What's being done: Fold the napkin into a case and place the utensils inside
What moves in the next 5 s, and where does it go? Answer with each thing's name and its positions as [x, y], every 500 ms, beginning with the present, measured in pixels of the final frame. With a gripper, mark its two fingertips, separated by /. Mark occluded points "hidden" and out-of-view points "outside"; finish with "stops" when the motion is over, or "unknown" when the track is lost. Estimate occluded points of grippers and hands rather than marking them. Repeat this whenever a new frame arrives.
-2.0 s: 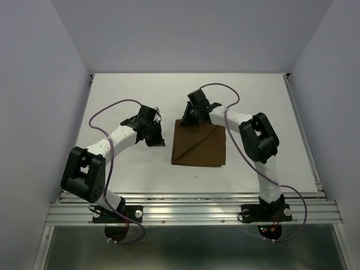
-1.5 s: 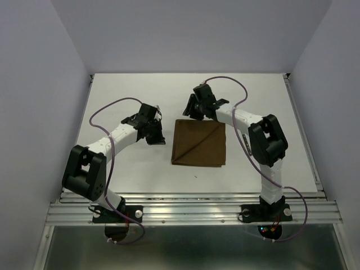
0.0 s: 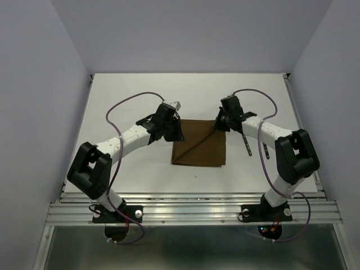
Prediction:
robot's left gripper: [184, 139]/[184, 139] [185, 146]/[185, 146] [182, 150]/[182, 150] [178, 152]/[178, 152] [178, 148]/[178, 148] [154, 146]/[154, 146] [153, 147]/[153, 147] [172, 150]/[172, 150] [179, 154]/[179, 154] stops
robot's right gripper: [213, 126]/[213, 126] [214, 126]/[214, 126] [215, 120]/[215, 120] [214, 121]/[214, 121] [207, 120]/[207, 120] [180, 153]/[180, 153] [179, 149]/[179, 149] [196, 131]/[196, 131] [202, 134]/[202, 134] [214, 126]/[214, 126] [219, 119]/[219, 119]

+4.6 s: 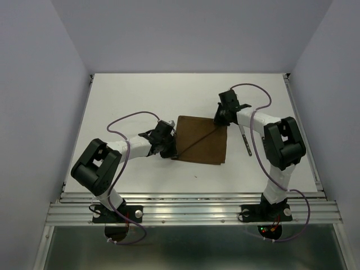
brown cloth napkin: [201, 140] [201, 140] [201, 140] [201, 140] [201, 140] [200, 140] [201, 141] [200, 141] [200, 141] [205, 141] [209, 142]
robot's left gripper: [178, 156]/[178, 156] [178, 156]/[178, 156] [178, 156]/[178, 156] [178, 156]/[178, 156] [176, 150]/[176, 150] [178, 145]/[178, 145] [178, 155]/[178, 155] [173, 136]/[173, 136] [168, 145]/[168, 145] [182, 156]/[182, 156] [183, 156]/[183, 156]
robot's right gripper: [216, 122]/[216, 122] [220, 119]/[220, 119] [221, 115]/[221, 115] [223, 122]/[223, 122] [218, 113]/[218, 113] [208, 128]/[208, 128] [206, 134]/[206, 134] [210, 123]/[211, 123] [219, 147]/[220, 147] [220, 140]/[223, 140] [223, 138]/[226, 139]

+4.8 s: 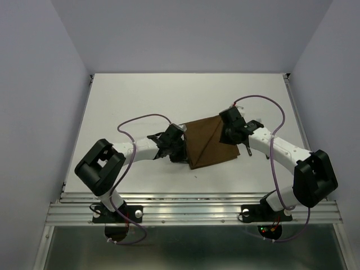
brown cloth napkin: [209, 142] [209, 142] [209, 142] [209, 142] [210, 142] [209, 142] [208, 142] [207, 142] [206, 143] [204, 145] [201, 147]
robot's left gripper: [188, 161]/[188, 161] [166, 144]/[166, 144] [156, 135]/[156, 135] [156, 137]/[156, 137] [158, 139]/[164, 137] [168, 139]/[179, 133] [176, 140]/[185, 134] [179, 138]/[185, 134] [182, 135]/[182, 135] [179, 136]/[179, 136] [177, 137]/[177, 137]
robot's right gripper: [222, 139]/[225, 140] [207, 136]/[211, 136] [185, 154]/[193, 152] [187, 157]/[191, 155] [191, 156]/[191, 156] [191, 156]/[191, 156] [191, 155]/[191, 155] [192, 155]/[192, 155] [190, 159]/[201, 156] [192, 156]/[205, 153] [181, 157]/[194, 153]

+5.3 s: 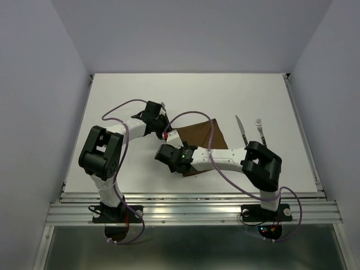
brown cloth napkin: [200, 147] [193, 147] [163, 143] [134, 140] [110, 136] [131, 145] [154, 151] [161, 152] [165, 151] [166, 147] [167, 142]
robot's left gripper: [176, 136]/[176, 136] [176, 136]/[176, 136] [176, 135]/[176, 135] [142, 124]/[142, 124] [96, 99]/[96, 99] [150, 128]/[150, 128] [174, 133]/[174, 133] [184, 136]/[184, 136] [188, 133]/[188, 133] [188, 126]/[191, 126] [186, 126]/[196, 125]
robot's right gripper: [176, 162]/[187, 157] [182, 162]/[185, 160] [182, 160]/[182, 160] [142, 151]/[142, 151] [105, 136]/[105, 136] [155, 157]/[155, 157] [174, 161]/[174, 161] [183, 164]/[183, 164] [183, 166]/[185, 166] [195, 171]/[203, 172] [213, 166]/[221, 168]

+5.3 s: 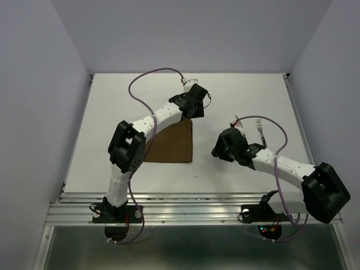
brown cloth napkin: [168, 140] [168, 140] [168, 140] [168, 140] [168, 140] [171, 141] [176, 143] [184, 146] [190, 148] stops
robot's left gripper: [188, 115]/[199, 114] [168, 129]/[175, 127] [181, 146]/[181, 146] [194, 155]/[194, 155] [194, 156]/[194, 156] [192, 158]/[192, 158] [199, 162]/[199, 162] [213, 170]/[213, 170] [203, 145]/[204, 145] [158, 145]/[159, 144] [161, 149]/[161, 149]
robot's right gripper: [212, 152]/[220, 155] [189, 127]/[199, 130] [189, 124]/[191, 125] [190, 124]/[190, 125] [190, 125]/[191, 125] [191, 125]/[191, 125] [200, 130]/[201, 130] [215, 137]/[218, 137] [218, 127]/[226, 129] [216, 143]/[221, 143] [207, 171]/[207, 171]

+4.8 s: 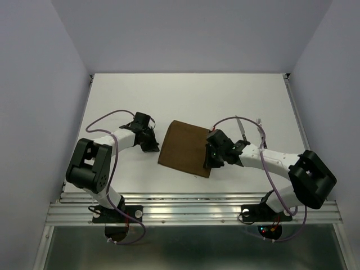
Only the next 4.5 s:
robot's left gripper: [159, 150]/[159, 150] [165, 158]/[165, 158] [151, 145]/[151, 145] [138, 137]/[138, 137] [146, 138]/[146, 138] [157, 140]/[157, 140] [163, 137]/[163, 137] [167, 136]/[167, 136] [157, 129]/[157, 129] [145, 130]/[145, 130]
robot's right gripper: [204, 165]/[204, 165] [216, 164]/[216, 164] [202, 134]/[203, 134] [168, 128]/[174, 127] [169, 132]/[173, 131] [172, 133]/[172, 133] [170, 131]/[170, 131] [169, 131]/[169, 131] [168, 132]/[174, 131] [160, 134]/[172, 131]

